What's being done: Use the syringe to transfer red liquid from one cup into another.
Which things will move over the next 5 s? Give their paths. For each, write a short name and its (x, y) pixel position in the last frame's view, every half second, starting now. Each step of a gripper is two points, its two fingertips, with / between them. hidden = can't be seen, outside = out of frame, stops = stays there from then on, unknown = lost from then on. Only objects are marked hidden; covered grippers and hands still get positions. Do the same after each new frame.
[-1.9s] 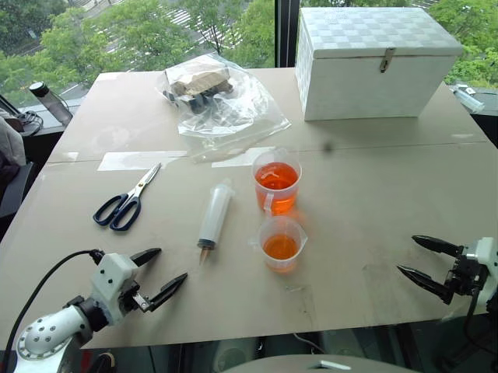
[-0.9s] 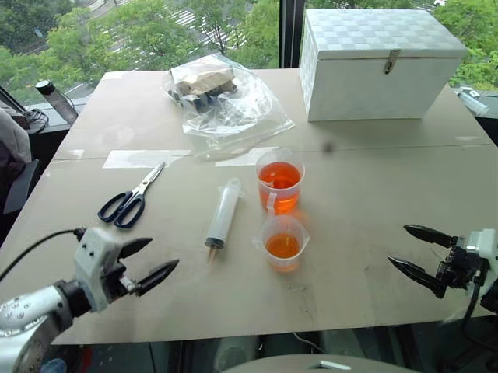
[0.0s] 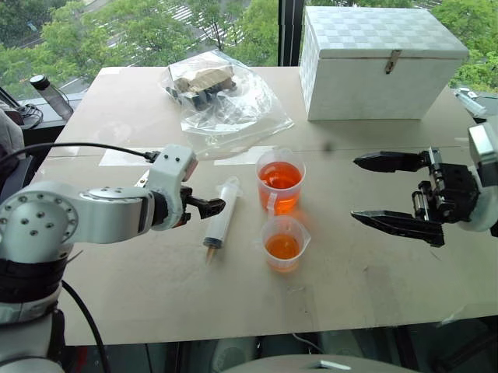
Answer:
clear plastic syringe: (222, 215) (221, 215) (221, 215) (208, 162) (192, 95) (258, 83) (284, 112) (284, 134) (281, 140) (277, 137) (274, 134)
left gripper: (217, 202)/(226, 203) (216, 200)/(234, 201) (214, 197)/(243, 200) (202, 144)/(222, 145) (184, 76)/(203, 76) (249, 59)/(275, 63) (277, 86)/(304, 99) (279, 111)/(305, 126) (278, 117)/(302, 133) (273, 115)/(297, 131) (270, 112)/(293, 127)
right gripper: (352, 161)/(350, 213) (351, 163)/(347, 214) (350, 165)/(344, 215) (354, 153)/(347, 201) (357, 138)/(349, 182) (366, 45)/(344, 66) (356, 29)/(329, 47) (325, 62)/(302, 88) (296, 81)/(287, 100) (285, 85)/(282, 95) (283, 82)/(280, 92)

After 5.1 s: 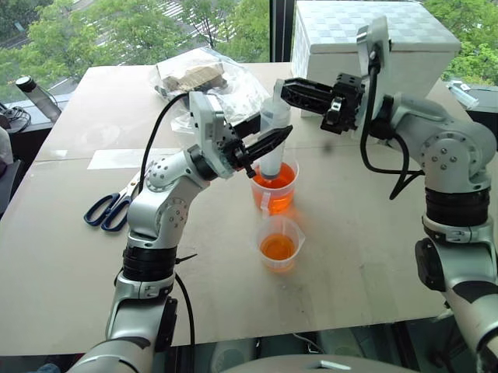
clear plastic syringe: (274, 133) (273, 129) (273, 125) (280, 105) (282, 95) (298, 89) (298, 159) (296, 170) (298, 178) (299, 181) (298, 184)
left gripper: (269, 112)/(293, 127) (268, 112)/(292, 127) (268, 111)/(291, 125) (274, 93)/(299, 108) (276, 82)/(302, 98) (288, 81)/(321, 99) (287, 148)/(318, 175) (286, 157)/(316, 182) (289, 166)/(318, 190) stops
right gripper: (282, 82)/(279, 91) (282, 75)/(279, 84) (281, 68)/(279, 76) (312, 48)/(302, 60) (338, 37)/(326, 51) (352, 44)/(342, 53) (369, 60)/(363, 72) (342, 90)/(345, 112) (319, 111)/(318, 136) (316, 121)/(313, 134) (317, 127)/(315, 138)

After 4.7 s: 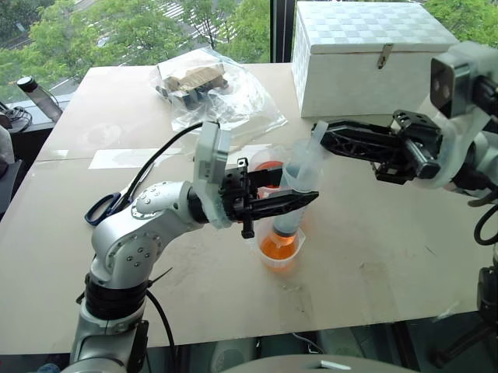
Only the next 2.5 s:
clear plastic syringe: (299, 183) (297, 185) (296, 186) (293, 184) (245, 195) (198, 205)
left gripper: (289, 171)/(319, 194) (289, 168)/(319, 191) (289, 165)/(318, 188) (286, 162)/(315, 183) (242, 170)/(267, 186) (198, 179)/(219, 189)
right gripper: (317, 125)/(314, 134) (317, 128)/(316, 141) (317, 132)/(318, 148) (335, 133)/(338, 150) (352, 146)/(351, 160) (369, 160)/(364, 170)

